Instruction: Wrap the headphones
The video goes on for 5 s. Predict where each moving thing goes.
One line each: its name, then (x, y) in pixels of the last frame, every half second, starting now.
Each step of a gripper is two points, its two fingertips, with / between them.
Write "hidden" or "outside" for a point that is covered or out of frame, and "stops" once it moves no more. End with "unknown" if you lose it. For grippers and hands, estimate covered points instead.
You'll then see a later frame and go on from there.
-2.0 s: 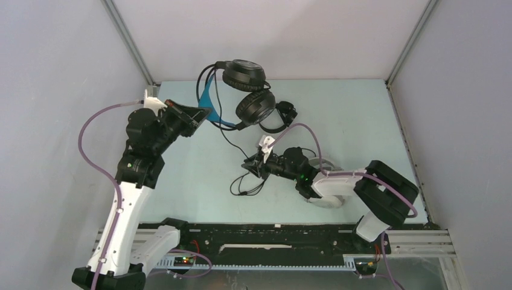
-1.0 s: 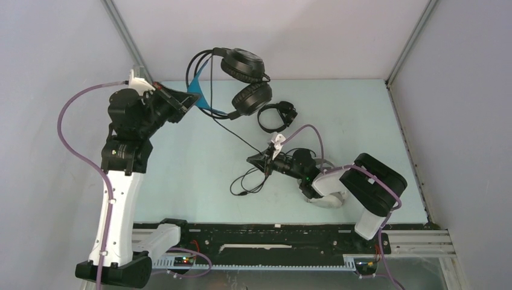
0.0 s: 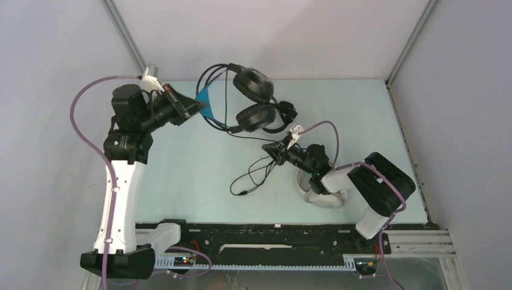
black and blue wired headphones: (240, 99) (247, 129) (250, 156) (248, 164) (245, 156) (240, 152) (237, 148) (237, 146) (237, 146) (238, 145) (233, 132)
robot's left gripper: (206, 104)/(206, 104) (216, 115)/(216, 115) (233, 133)/(233, 133) (233, 130)/(233, 130) (229, 121)/(229, 121) (218, 119)/(218, 119) (212, 120)/(212, 120) (211, 125)/(211, 125) (212, 127)/(212, 127) (206, 127)/(206, 127) (200, 124)/(200, 124)
robot's right gripper: (263, 145)/(263, 145) (268, 132)/(268, 132) (271, 156)/(271, 156) (272, 164)/(272, 164) (270, 162)/(270, 162) (261, 150)/(261, 150) (253, 138)/(253, 138) (250, 134)/(250, 134) (249, 129)/(250, 130) (243, 135)/(243, 135) (234, 144)/(235, 144)

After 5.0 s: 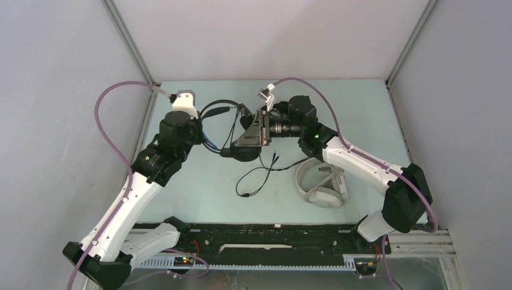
black and blue wired headphones: (234, 133) (231, 119) (234, 113) (238, 108) (242, 102) (245, 97) (243, 93) (241, 88) (238, 82) (235, 87) (245, 96)
robot's left gripper: (200, 125)/(200, 125) (201, 119)/(201, 119) (205, 121)/(205, 121) (207, 119)/(207, 119) (210, 117)/(210, 117) (211, 107)/(211, 107) (208, 102)/(208, 102) (207, 104)/(207, 104) (200, 94)/(200, 94) (196, 98)/(196, 98) (205, 101)/(205, 101)
robot's right gripper: (234, 143)/(235, 143) (228, 151)/(229, 150) (217, 142)/(217, 142) (221, 153)/(221, 153) (235, 155)/(236, 153) (232, 152)/(234, 148) (228, 152)/(231, 147) (231, 153)/(235, 147) (241, 153)/(243, 151) (257, 144)/(257, 144) (257, 143)/(257, 143)

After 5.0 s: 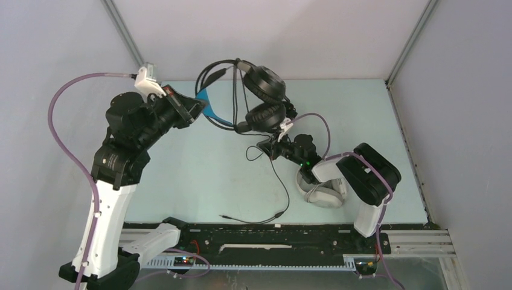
black and blue wired headphones: (246, 96) (254, 142) (246, 153) (243, 153) (238, 154) (236, 150) (238, 143) (238, 137) (240, 133) (242, 122) (236, 102)
robot's left gripper: (206, 101)/(206, 101) (227, 124)/(227, 124) (216, 127)/(216, 127) (219, 129)/(219, 129) (214, 125)/(214, 125) (211, 126)/(211, 126) (207, 126)/(207, 126) (204, 125)/(204, 125) (206, 125)/(206, 125) (208, 119)/(208, 119) (202, 107)/(202, 107)
robot's right gripper: (258, 143)/(258, 143) (272, 128)/(272, 128) (277, 143)/(277, 143) (275, 149)/(275, 149) (270, 145)/(270, 145) (255, 144)/(255, 144) (245, 138)/(245, 138) (238, 141)/(239, 140) (232, 150)/(234, 146) (230, 164)/(232, 156) (230, 167)/(230, 166)

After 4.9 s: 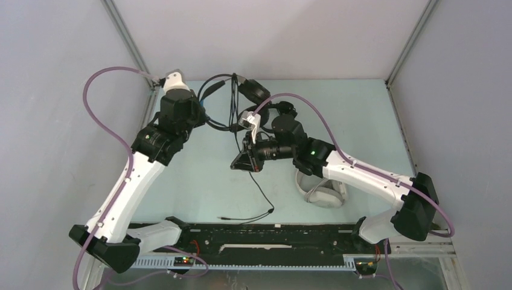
black and blue wired headphones: (237, 103) (233, 90) (228, 77) (229, 73) (233, 76) (235, 77) (232, 76) (241, 99) (242, 126) (239, 147) (242, 153)
robot's left gripper: (203, 108)/(203, 108) (199, 100)/(199, 100) (198, 94)/(198, 94) (201, 90)/(201, 90) (207, 95)/(207, 95) (203, 94)/(203, 94) (193, 90)/(193, 90) (207, 104)/(207, 104) (208, 123)/(208, 123) (205, 133)/(205, 133) (210, 135)/(210, 135)
robot's right gripper: (231, 166)/(231, 165) (225, 168)/(226, 168) (230, 175)/(230, 175) (241, 170)/(241, 170) (243, 172)/(244, 171) (241, 192)/(241, 191) (249, 190)/(249, 190) (266, 163)/(266, 163) (268, 137)/(268, 137) (270, 131)/(270, 131) (270, 132)/(270, 132)

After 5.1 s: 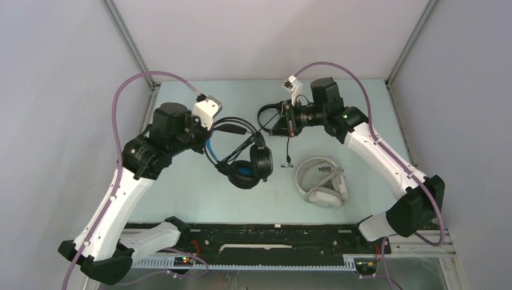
black and blue wired headphones: (242, 155) (241, 150) (234, 148) (235, 137) (237, 125) (239, 115) (241, 107) (242, 101) (243, 98) (245, 97) (245, 106)
robot's left gripper: (211, 134)/(211, 134) (209, 128)/(209, 128) (204, 125)/(204, 125) (204, 125)/(204, 125) (207, 124)/(207, 124) (208, 115)/(208, 115) (210, 115)/(210, 115) (212, 112)/(212, 112) (214, 112)/(214, 112) (217, 110)/(217, 110) (216, 117)/(216, 117)
robot's right gripper: (270, 132)/(270, 132) (268, 135)/(268, 135) (258, 130)/(258, 130) (241, 132)/(241, 132) (231, 138)/(232, 137) (232, 140)/(234, 139) (237, 141)/(238, 140) (241, 135)/(243, 134) (244, 131)/(246, 130) (246, 128)/(249, 125) (244, 122)/(249, 119)

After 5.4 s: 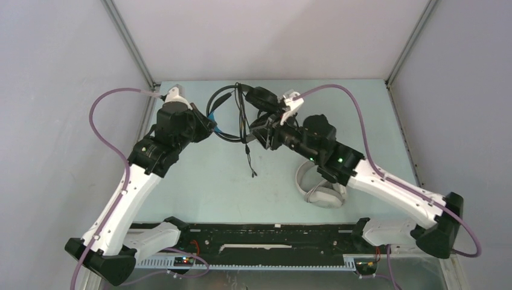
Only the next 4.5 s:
black and blue wired headphones: (246, 112) (249, 106) (252, 100) (257, 101) (262, 104) (269, 114) (267, 153) (253, 165) (238, 170) (234, 171)
robot's left gripper: (215, 123)/(215, 123) (214, 114)/(214, 114) (216, 110)/(216, 110) (218, 111)/(218, 111) (220, 112)/(220, 112) (237, 117)/(237, 117) (240, 137)/(240, 137) (235, 139)/(235, 139) (229, 138)/(229, 138) (227, 139)/(227, 139)
robot's right gripper: (250, 129)/(256, 125) (263, 166)/(270, 154) (255, 172)/(262, 155) (252, 170)/(257, 155) (254, 167)/(255, 164) (264, 152)/(264, 152) (277, 149)/(277, 149) (273, 164)/(273, 164) (263, 164)/(263, 164) (260, 170)/(260, 170)

